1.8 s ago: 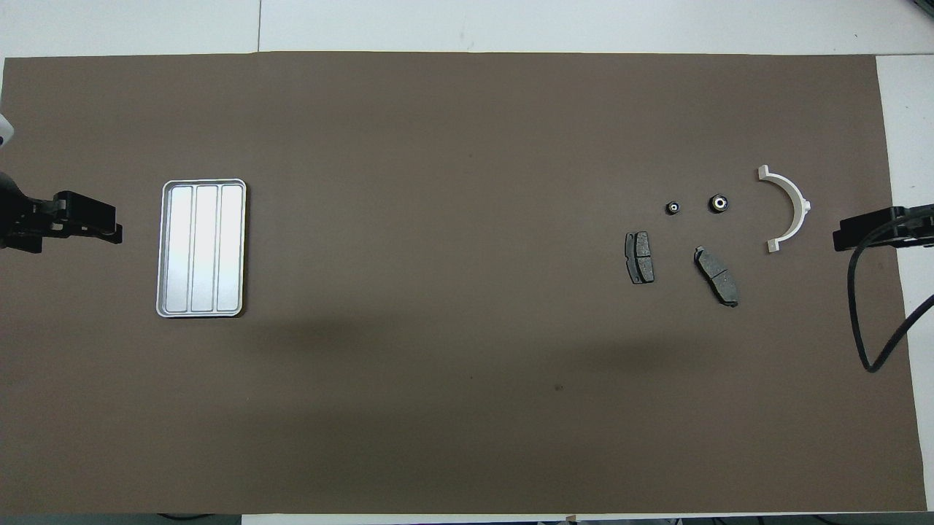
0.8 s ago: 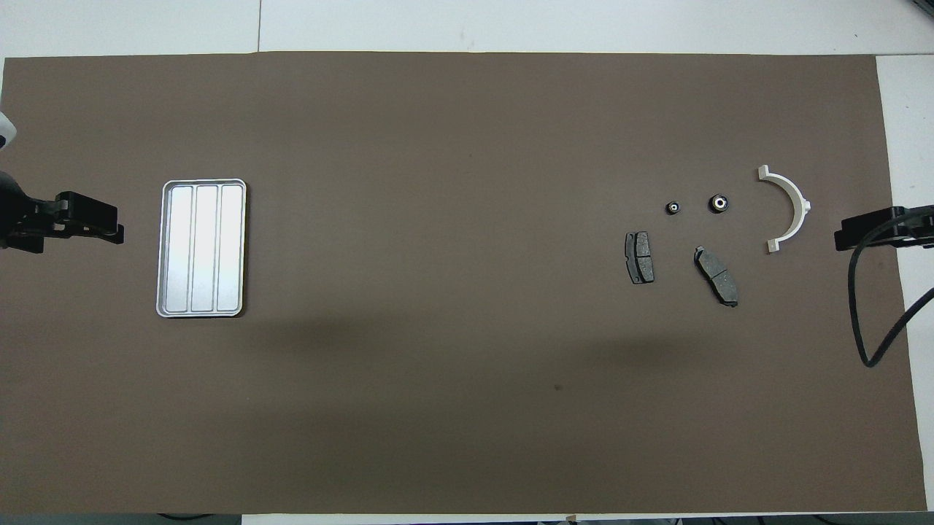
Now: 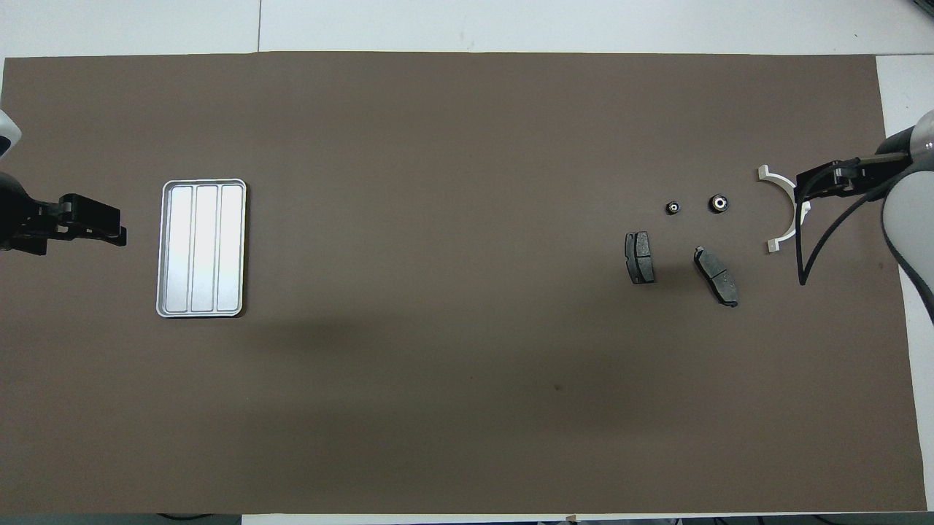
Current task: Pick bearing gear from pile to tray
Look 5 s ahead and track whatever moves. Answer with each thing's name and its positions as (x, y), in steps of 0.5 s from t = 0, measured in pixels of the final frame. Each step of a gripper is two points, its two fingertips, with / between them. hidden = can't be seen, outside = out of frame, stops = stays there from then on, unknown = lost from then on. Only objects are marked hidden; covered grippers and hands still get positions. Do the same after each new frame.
robot's left gripper: (118, 235)/(41, 244) (118, 236)/(41, 245) (117, 236)/(40, 245) (116, 236)/(39, 245) (117, 236)/(40, 245) (117, 236)/(40, 245) (120, 239)/(43, 248) (121, 240)/(45, 249) (126, 245)/(51, 254) (129, 248)/(54, 256) (153, 241)/(81, 255)
robot's right gripper: (848, 185)/(784, 188) (808, 173)/(750, 177) (778, 171)/(724, 175) (760, 176)/(709, 181) (749, 188)/(703, 193) (743, 197)/(699, 203) (730, 196)/(712, 199) (730, 166)/(708, 167) (573, 217)/(550, 215) (493, 260)/(472, 257) (481, 265)/(461, 263)

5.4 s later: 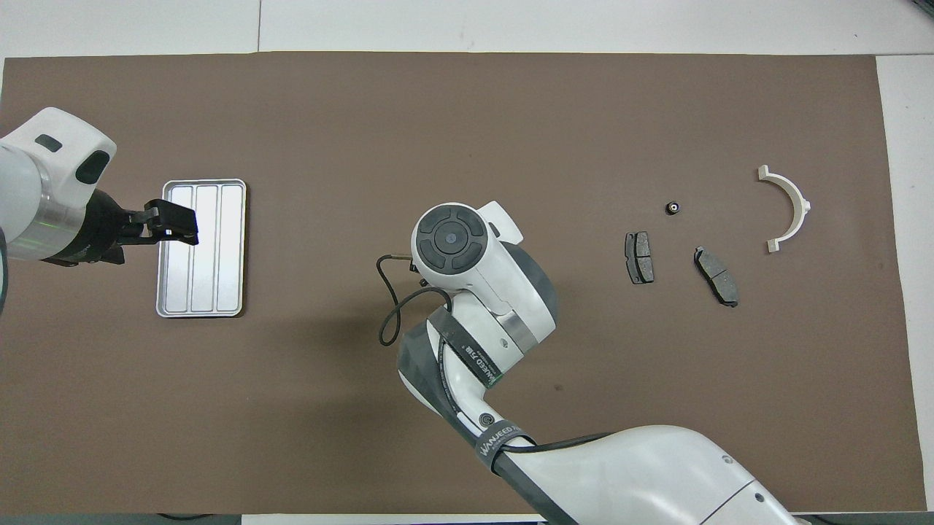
robot's left gripper: (189, 235)/(120, 253) (190, 236)/(122, 255) (193, 232)/(125, 252) (267, 232)/(204, 251) (401, 247)/(345, 269) (491, 259)/(442, 278) (485, 261)/(438, 280) (482, 267)/(436, 287) (476, 269)/(439, 286) (466, 273)/(449, 281) (454, 265)/(438, 274)
robot's right gripper: (469, 274)/(450, 271) (471, 276)/(453, 274) (478, 275)/(453, 271) (571, 204)/(516, 195) (701, 160)/(643, 163) (710, 175)/(654, 179) (721, 181)/(666, 186) (721, 188)/(669, 194) (712, 188)/(661, 194) (704, 190)/(654, 196) (694, 193)/(649, 200)

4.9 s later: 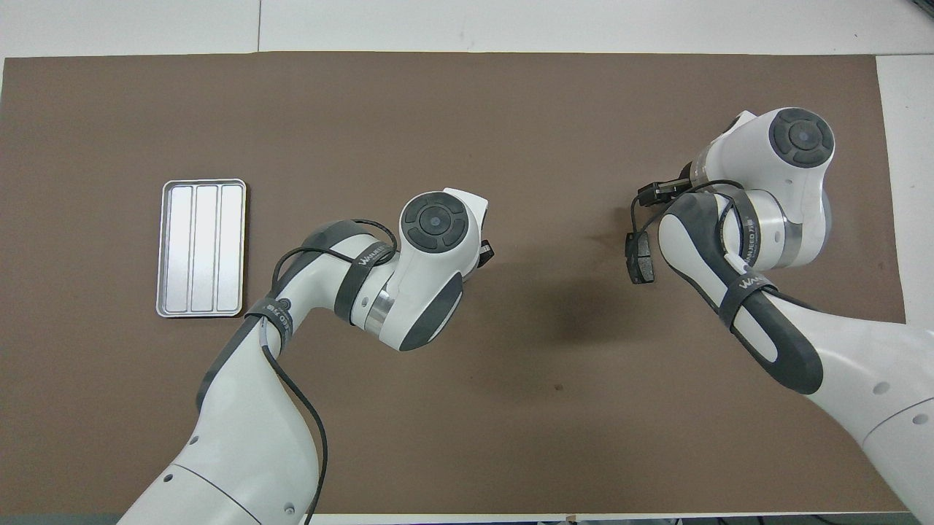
larger black bearing gear: hidden (359, 254) (261, 255) (212, 267) (203, 277) (209, 283) (212, 286) (213, 286) (213, 286) (213, 286) hidden
robot's left gripper: (462, 271)/(446, 279) (374, 245)/(355, 254) (263, 249)/(243, 254) (221, 260)/(202, 262) (208, 268)/(189, 270) (215, 280)/(197, 282) (217, 280)/(199, 282) (219, 281)/(199, 283) (225, 265)/(174, 270) (284, 245)/(231, 257) (399, 267)/(346, 287)
robot's right gripper: (697, 192)/(649, 199) (693, 199)/(649, 205) (686, 204)/(654, 209) (673, 195)/(661, 197) (611, 184)/(596, 183) (464, 269)/(448, 265) (442, 290)/(429, 286) (442, 288)/(429, 285) (450, 290)/(427, 284) (497, 251)/(446, 235) (654, 162)/(594, 166)

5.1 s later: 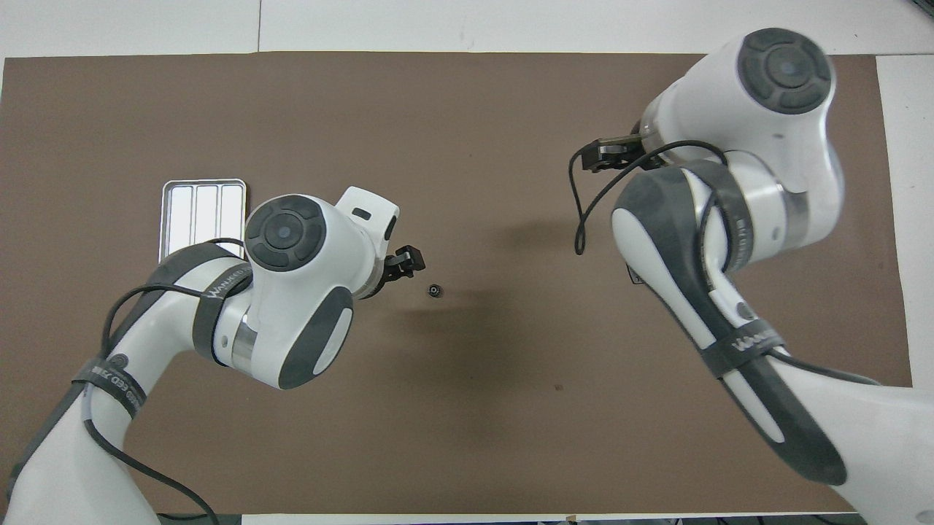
smaller black bearing gear: (435, 290) hidden hidden hidden hidden hidden hidden hidden (339, 262) (237, 238) (206, 229)
robot's left gripper: (419, 272)/(367, 293) (466, 277)/(419, 297) (458, 273)/(419, 290) (454, 277)/(419, 293) (444, 279)/(415, 291) (441, 277)/(413, 290) (441, 279)/(419, 289) (433, 280)/(422, 286) (360, 257)/(347, 262) (241, 230)/(227, 233) (200, 218)/(187, 221)
robot's right gripper: (693, 155)/(631, 162) (859, 202)/(780, 212) (887, 218)/(808, 224) (921, 223)/(840, 225) (922, 233)/(842, 235) stops

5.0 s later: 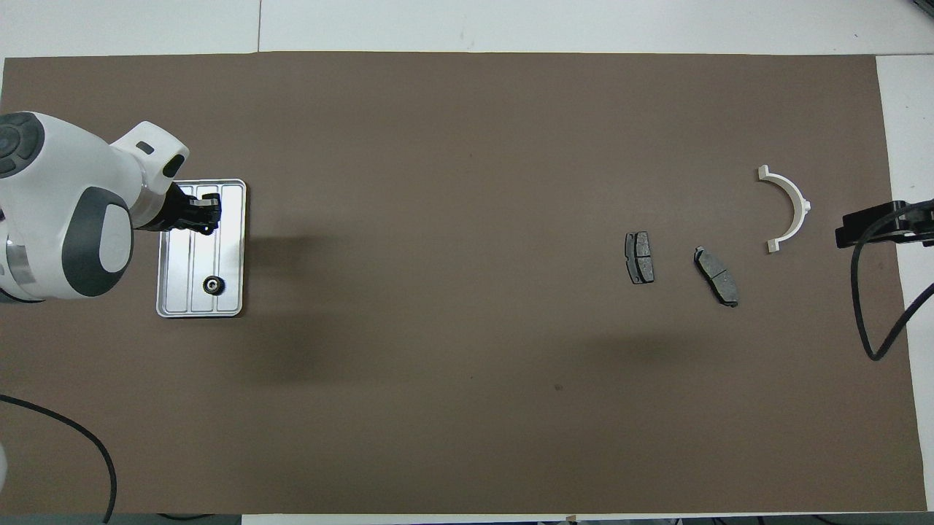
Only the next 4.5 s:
robot's left gripper: (202, 219)/(189, 221) (196, 220)/(184, 223) (192, 222)/(179, 225) (193, 223)/(181, 226) (203, 221)/(166, 227) (174, 215)/(129, 223) (132, 234)/(63, 246) (111, 258)/(34, 270) (114, 255)/(38, 268) (113, 246)/(37, 259)

